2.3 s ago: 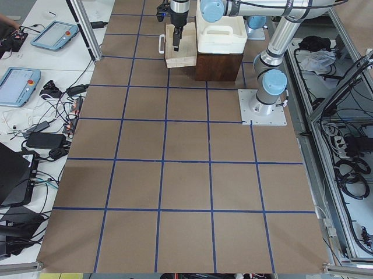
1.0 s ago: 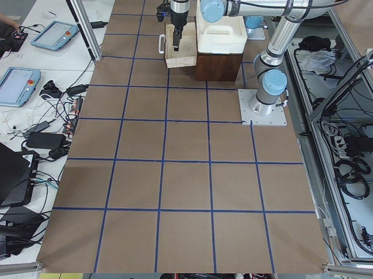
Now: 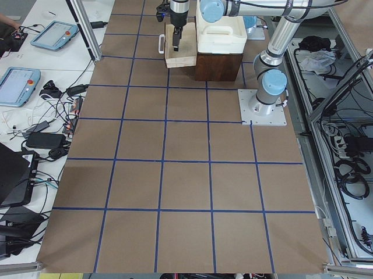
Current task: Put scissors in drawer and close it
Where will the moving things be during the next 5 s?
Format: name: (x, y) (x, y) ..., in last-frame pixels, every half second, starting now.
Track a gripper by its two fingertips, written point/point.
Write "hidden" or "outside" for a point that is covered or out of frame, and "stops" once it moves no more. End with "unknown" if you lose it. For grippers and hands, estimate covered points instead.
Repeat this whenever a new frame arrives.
robot's right gripper: outside outside (171, 0)/outside (173, 5)/(162, 5) (172, 7)/(163, 7) (170, 8)/(165, 8) (169, 7)/(165, 7) outside outside outside (176, 15)/(171, 14)

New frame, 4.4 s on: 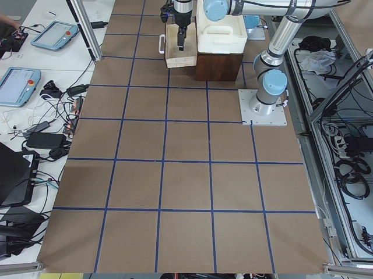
orange-handled scissors: hidden hidden (175, 30) (179, 43) (180, 45) (180, 45) (179, 47) stops
robot's right gripper: outside (175, 8)/(170, 8) (178, 32)/(173, 31) (181, 41)/(176, 42) (181, 42)/(176, 43) (181, 42)/(176, 43) (182, 43)/(177, 43) (185, 42)/(174, 43) (181, 33)/(167, 32) (173, 10)/(159, 4) outside

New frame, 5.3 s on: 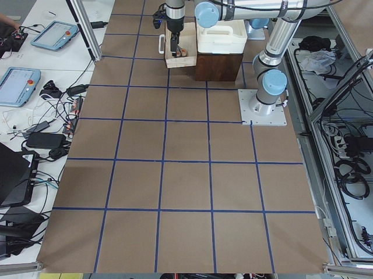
robot's left gripper: (175, 56)/(177, 45) (168, 56)/(169, 44) (159, 55)/(160, 43) (155, 55)/(155, 44) (153, 58)/(152, 48) (153, 62)/(152, 52) (154, 60)/(154, 51) (157, 60)/(157, 51) (159, 59)/(159, 49) (162, 57)/(161, 48) (164, 56)/(163, 47)

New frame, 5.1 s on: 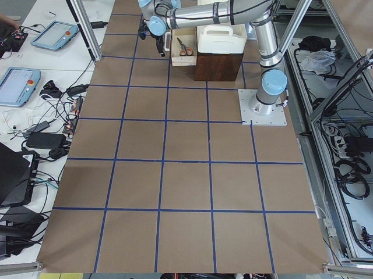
orange-handled scissors: (185, 48) (186, 48) (188, 48) (190, 48) (194, 48) (198, 48) hidden hidden hidden hidden hidden
wooden drawer with white handle: (186, 45) (187, 45) (189, 45) (191, 45) (195, 45) (200, 45) (202, 45) (205, 45) (207, 45) stops
robot's left gripper: (164, 56)/(163, 47) (162, 58)/(161, 48) (167, 56)/(166, 47) (170, 56)/(170, 47) (175, 55)/(174, 47) (180, 56)/(179, 48) (183, 56)/(182, 48) (186, 57)/(185, 49) (189, 57)/(187, 49) stops

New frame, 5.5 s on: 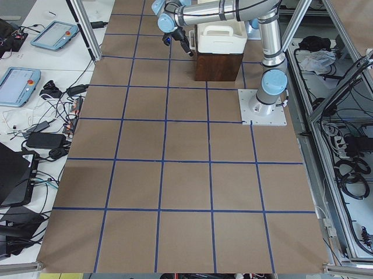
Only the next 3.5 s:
robot's left gripper: (192, 55)/(191, 48) (188, 54)/(186, 46) (170, 48)/(168, 39) (156, 44)/(157, 33) (156, 48)/(158, 36) (162, 54)/(164, 42) (166, 53)/(167, 41) (166, 53)/(167, 42)

